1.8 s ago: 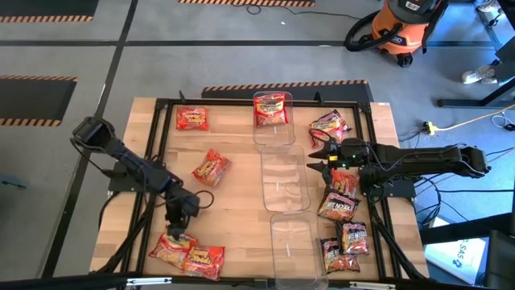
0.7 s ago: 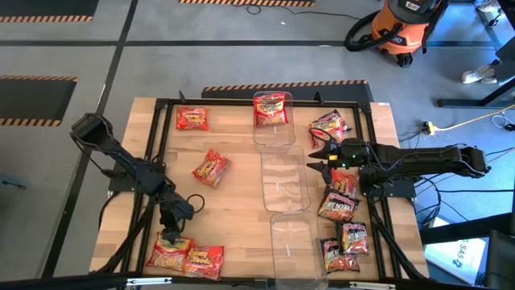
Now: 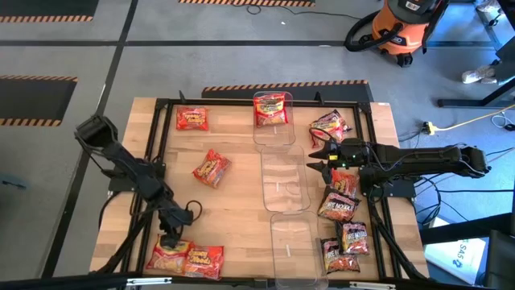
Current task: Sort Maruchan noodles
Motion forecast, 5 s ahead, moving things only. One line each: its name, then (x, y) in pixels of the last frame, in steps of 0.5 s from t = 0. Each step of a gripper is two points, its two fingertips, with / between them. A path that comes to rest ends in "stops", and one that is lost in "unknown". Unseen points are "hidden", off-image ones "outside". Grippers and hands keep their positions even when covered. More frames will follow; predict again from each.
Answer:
red ramen packet: (170, 255) (168, 262) (168, 263) (169, 261) (174, 244) (208, 208) (229, 179) (241, 151) (261, 151) (276, 151) (275, 150)
red ramen packet: (204, 262) (203, 262) (202, 262) (202, 263) (206, 262) (215, 259) stops
robot's left gripper: (173, 241)/(173, 250) (168, 252)/(168, 260) (171, 256)/(171, 260) (169, 258)/(169, 258) (175, 237)/(175, 237) (205, 204)/(205, 204) (222, 178)/(222, 178) (230, 153)/(230, 153) (255, 149)/(255, 149) (265, 151)/(265, 151) (266, 149)/(266, 152)
robot's right gripper: (306, 164)/(308, 156) (306, 164)/(308, 157) (306, 164)/(308, 156) (306, 164)/(308, 156) (306, 163)/(308, 156) (305, 159)/(307, 151) (303, 152)/(306, 140) (289, 158)/(292, 143) (277, 162)/(278, 147) (275, 160)/(275, 148) (275, 156)/(275, 151)

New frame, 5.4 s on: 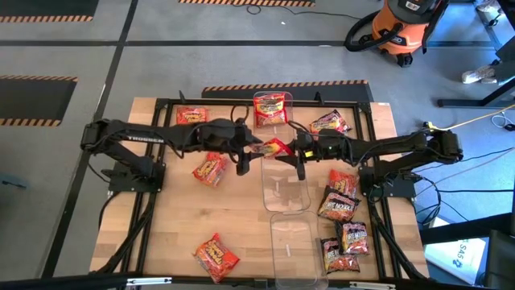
red ramen packet: (274, 150) (274, 150) (274, 150) (275, 138) (275, 106) (273, 111) (272, 117) stops
robot's left gripper: (263, 143)/(265, 154) (270, 147)/(270, 161) (272, 150)/(272, 157) (271, 139)/(271, 142) (269, 110)/(269, 113) (272, 117)/(272, 119) (271, 124)/(271, 127) (271, 122)/(271, 126) (271, 116)/(272, 123) (273, 108)/(274, 115) (262, 115)/(263, 122)
robot's right gripper: (275, 157)/(275, 152) (275, 158)/(275, 153) (275, 158)/(275, 151) (288, 153)/(290, 138) (304, 145)/(309, 131) (308, 148)/(315, 136) (308, 147)/(315, 135) (308, 147)/(315, 135) (308, 149)/(315, 137) (310, 144)/(318, 133) (321, 128)/(331, 121)

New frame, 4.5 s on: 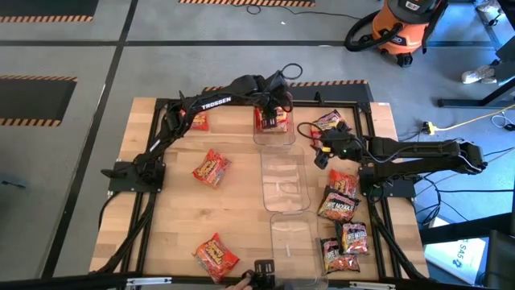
red ramen packet: (326, 131) (326, 131) (326, 131) (324, 133) (318, 134) (317, 131) (317, 123) (313, 124) (303, 132) (294, 138) (287, 140)
robot's left gripper: (273, 108)/(274, 115) (262, 115)/(263, 122) (246, 129)/(248, 136) (245, 146)/(246, 154) (249, 147)/(250, 155) (250, 147)/(250, 154) (251, 145)/(252, 153) (257, 138)/(259, 148) (267, 124)/(270, 135) (270, 115)/(274, 124) (278, 124)/(283, 130)
robot's right gripper: (310, 144)/(318, 133) (321, 128)/(331, 121) (328, 127)/(339, 123) (325, 136)/(335, 133) (319, 137)/(326, 136) (321, 133)/(321, 133) (322, 123)/(322, 123) (320, 124)/(320, 124) (308, 132)/(308, 132) (302, 139)/(302, 138) (294, 139)/(294, 139)

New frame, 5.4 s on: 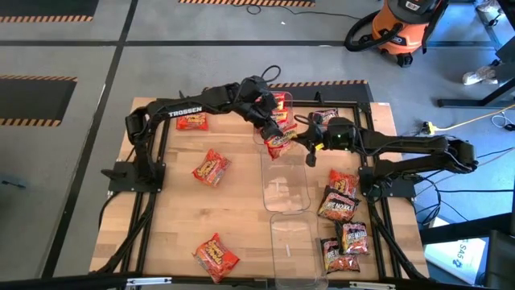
red ramen packet: (282, 142) (281, 142) (281, 141) (278, 136) (275, 132) stops
robot's left gripper: (279, 128)/(283, 135) (281, 135)/(285, 142) (282, 137)/(283, 140) (280, 128)/(280, 131) (274, 120)/(274, 123) (273, 129)/(273, 132) (273, 124)/(274, 130) (272, 116)/(273, 124) (258, 118)/(260, 126) (227, 140)/(230, 147) (213, 158)/(216, 165)
robot's right gripper: (291, 138)/(291, 138) (291, 138)/(291, 138) (290, 137)/(290, 136) (304, 140)/(307, 129) (311, 140)/(315, 129) (307, 143)/(311, 133) (306, 144)/(310, 133) (306, 144)/(310, 133) (306, 144)/(310, 133) (303, 143)/(307, 133) (292, 155)/(295, 146)

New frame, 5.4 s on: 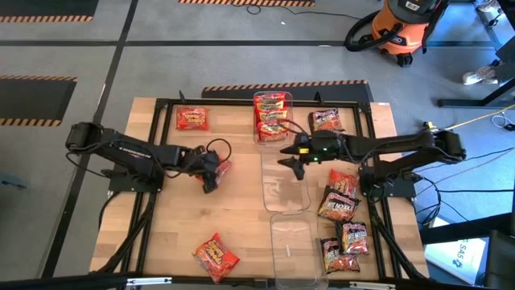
red ramen packet: (212, 168) (214, 171) (216, 175) (219, 179) (220, 178) (220, 178) (223, 177) (221, 180) (220, 183) (227, 177) (234, 172)
robot's left gripper: (216, 169)/(219, 176) (222, 180)/(222, 187) (215, 183)/(216, 191) (207, 187)/(209, 194) (208, 184)/(209, 191) (210, 183)/(211, 190) (216, 181)/(217, 188) (215, 185)/(216, 192) (212, 200)/(211, 207) (213, 197)/(214, 203) (222, 180)/(223, 190)
robot's right gripper: (277, 161)/(279, 152) (244, 160)/(248, 151) (224, 167)/(230, 156) (224, 172)/(231, 162) (227, 176)/(234, 167) (219, 179)/(225, 171) (219, 181)/(224, 172) (220, 181)/(222, 176) (220, 180)/(222, 175) (225, 169)/(226, 164) (234, 172)/(235, 166)

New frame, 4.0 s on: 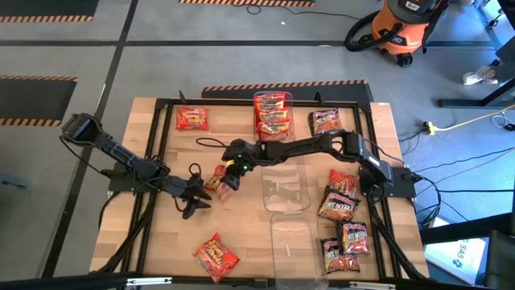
red ramen packet: (220, 183) (227, 177) (234, 172) (240, 167) (240, 162) (240, 158) (241, 161) (243, 168) (244, 173) (247, 177) (248, 177)
robot's left gripper: (212, 200)/(211, 207) (213, 197)/(214, 203) (222, 180)/(223, 190) (223, 171)/(225, 182) (227, 157)/(228, 168) (237, 158)/(239, 169) (237, 157)/(238, 166) (239, 162)/(239, 164) (239, 167)/(239, 168) (244, 175)/(244, 176) (248, 174)/(248, 175)
robot's right gripper: (220, 180)/(222, 175) (225, 169)/(226, 164) (234, 172)/(235, 166) (246, 166)/(248, 159) (250, 158)/(251, 152) (247, 160)/(247, 153) (246, 165)/(246, 158) (246, 165)/(247, 158) (256, 174)/(256, 158) (250, 172)/(252, 156) (250, 182)/(252, 166)

